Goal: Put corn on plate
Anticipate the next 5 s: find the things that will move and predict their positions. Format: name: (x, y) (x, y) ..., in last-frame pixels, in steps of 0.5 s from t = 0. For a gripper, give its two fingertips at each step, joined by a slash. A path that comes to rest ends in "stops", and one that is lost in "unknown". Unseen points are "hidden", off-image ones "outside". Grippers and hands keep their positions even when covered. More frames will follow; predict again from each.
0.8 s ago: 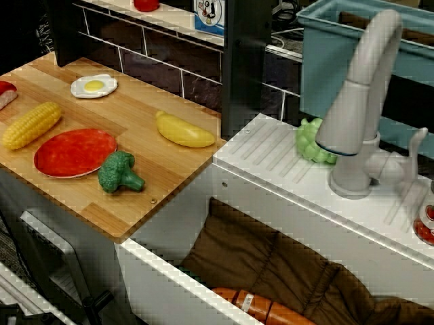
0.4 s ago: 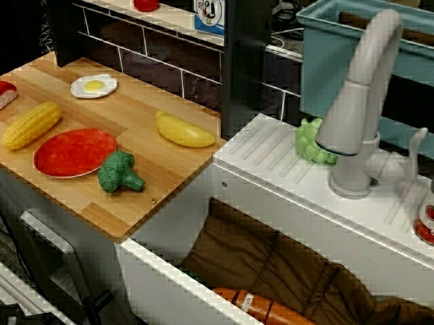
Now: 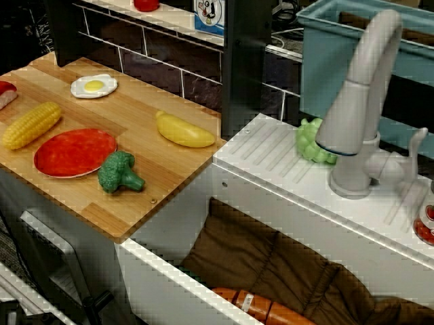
yellow corn cob: (32, 125) (32, 125) (32, 125) (32, 125) (32, 125) (34, 128) (37, 133) (34, 128) (42, 117) (52, 135) (54, 159)
black robot gripper: outside (0, 83)/(8, 85) (4, 95)/(27, 97) (9, 89)/(40, 91) (11, 82)/(39, 88) (17, 100)/(46, 107) (24, 123)/(52, 129) (22, 119)/(50, 126) (31, 107)/(59, 114) (37, 124)/(69, 129) (33, 148)/(67, 152)

